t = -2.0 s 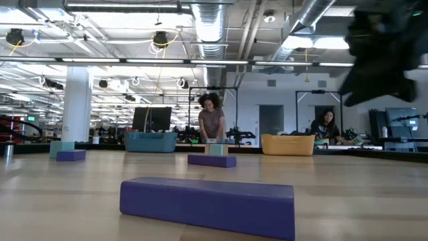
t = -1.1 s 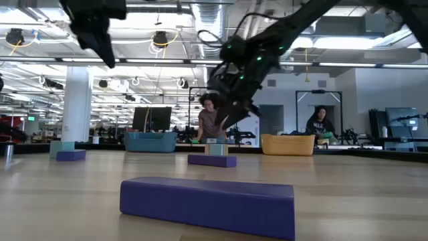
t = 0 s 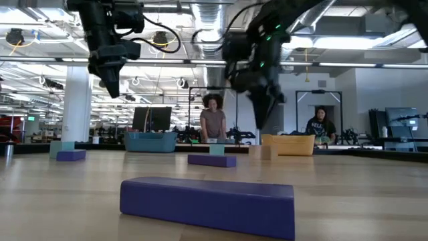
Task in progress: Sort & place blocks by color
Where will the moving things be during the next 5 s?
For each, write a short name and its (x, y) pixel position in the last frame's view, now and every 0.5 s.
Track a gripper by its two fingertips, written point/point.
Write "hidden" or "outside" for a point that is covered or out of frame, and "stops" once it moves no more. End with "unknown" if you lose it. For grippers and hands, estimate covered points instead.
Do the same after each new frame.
natural wooden block: (263, 152) (265, 152) (256, 111) (247, 71) (241, 51) (241, 44) (234, 45) (175, 54) (86, 66) (5, 84) hidden
robot's left gripper: (114, 97)/(116, 96) (140, 88)/(143, 88) (160, 96)/(166, 92) (214, 50)/(222, 31) (239, 59)/(252, 32) (243, 47)/(250, 35) (242, 47)/(247, 38) (181, 57)/(186, 52) (106, 49)/(111, 44) (10, 85)/(11, 78) outside
robot's right gripper: (264, 129)/(265, 129) (264, 139)/(274, 143) (262, 153)/(266, 154) (244, 71)/(246, 71) (243, 54)/(244, 54) (244, 45)/(246, 45) (242, 43)/(245, 42) (255, 66)/(266, 72) (268, 59)/(280, 69) (273, 59)/(286, 70) (270, 66)/(283, 76)

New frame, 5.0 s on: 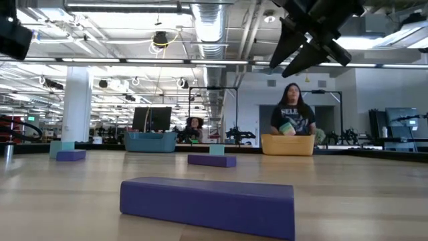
robot's left gripper: outside outside outside outside outside outside (52, 72)/(56, 61) (109, 89)/(115, 83) (155, 85)/(158, 80) (167, 93)/(169, 89) (174, 81)/(178, 77)
robot's right gripper: (270, 66)/(283, 76) (270, 69)/(282, 78) (267, 68)/(280, 78) (267, 68)/(279, 78) (266, 71)/(277, 83) (267, 80)/(276, 96) (246, 86)/(253, 101) (206, 111)/(214, 123) (214, 126)/(222, 131) (220, 141)/(226, 144) (215, 142)/(222, 142)

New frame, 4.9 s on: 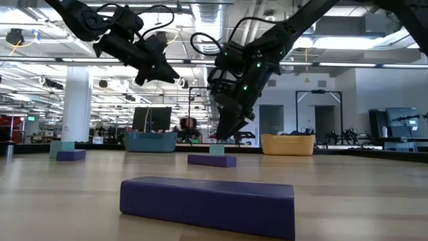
teal cube: (217, 151) (217, 151) (225, 145) (261, 117) hidden hidden hidden hidden hidden hidden hidden
robot's left gripper: (174, 81)/(178, 77) (174, 86)/(178, 83) (175, 86)/(179, 81) (174, 76)/(178, 72) (178, 64)/(181, 61) (177, 70)/(180, 66) (169, 76)/(173, 73) (170, 77)/(174, 73) (175, 75)/(179, 70) (122, 83)/(127, 79) (77, 114)/(92, 110)
robot's right gripper: (216, 139)/(222, 140) (215, 153)/(220, 153) (227, 152)/(228, 152) (263, 117)/(264, 118) (278, 107)/(279, 108) (279, 136)/(281, 136) (284, 135)/(290, 137) (274, 117)/(280, 121) (247, 85)/(252, 92) (217, 45)/(222, 57) (194, 44)/(204, 56)

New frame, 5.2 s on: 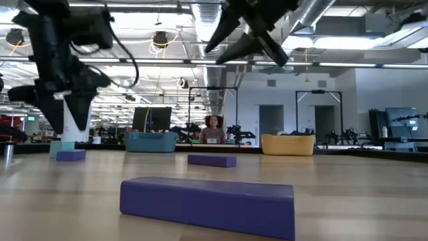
teal rectangular block: (62, 149) (52, 149) (58, 149) (74, 140) (135, 94) (190, 50) (212, 46) (237, 68) (238, 70) (240, 71) (276, 108)
purple rectangular block: (71, 155) (75, 155) (78, 156) stops
robot's left gripper: (61, 132)/(81, 130) (62, 153)/(83, 149) (46, 150)/(65, 148) (62, 152)/(68, 151) (144, 98)/(147, 93) (195, 50)/(196, 44) (213, 49)/(215, 48) (236, 68)/(239, 69) (239, 63)/(242, 65) (234, 66)/(240, 66) (193, 93)/(207, 92)
robot's right gripper: (207, 52)/(218, 64) (214, 54)/(226, 67) (213, 57)/(224, 70) (207, 55)/(218, 69) (241, 80)/(252, 89) (227, 30)/(231, 51) (227, 26)/(228, 57) (228, 57)/(234, 82) (230, 65)/(234, 78) (234, 74)/(237, 83) (273, 121)/(279, 125)

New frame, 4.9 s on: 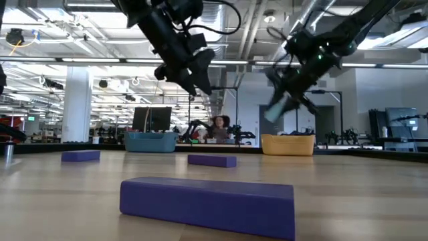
teal block: hidden hidden hidden hidden hidden hidden hidden (303, 108) (292, 125) (288, 137) hidden
robot's left gripper: (197, 94)/(210, 94) (195, 78)/(210, 77) (206, 80)/(221, 69) (213, 45)/(226, 25) (169, 25)/outside (151, 14)/outside (150, 26)/outside (164, 74)/(179, 66) (172, 94)/(186, 88) (153, 102)/(165, 99) (169, 94)/(180, 89)
robot's right gripper: (264, 109)/(270, 114) (276, 131)/(289, 137) (287, 106)/(300, 113) (361, 98)/(388, 112) outside outside outside (295, 108)/(303, 113) (280, 125)/(286, 128) (277, 135)/(290, 140) (263, 100)/(274, 106)

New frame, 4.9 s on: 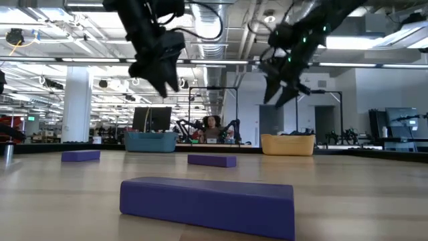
purple rectangular block: (212, 161) (212, 161) (212, 161) (212, 161) (212, 161) (210, 129) (214, 72) (208, 50) (190, 69) (169, 96) (156, 112)
robot's left gripper: (161, 98)/(171, 94) (175, 85)/(183, 79) (174, 58)/(180, 52) (146, 103)/(146, 97) (147, 101)/(143, 97) (162, 92)/(162, 90) (190, 71)/(196, 59) (204, 48)/(199, 35) (200, 49)/(198, 43) (182, 83)/(185, 81) (144, 118)/(149, 117)
robot's right gripper: (265, 107)/(276, 112) (251, 81)/(261, 90) (239, 69)/(245, 81) (232, 128)/(237, 133) (212, 158)/(224, 160) (224, 148)/(229, 150) (220, 62)/(224, 66) (215, 50)/(218, 54) (212, 46)/(214, 50) (214, 58)/(223, 66) (218, 72)/(231, 83)

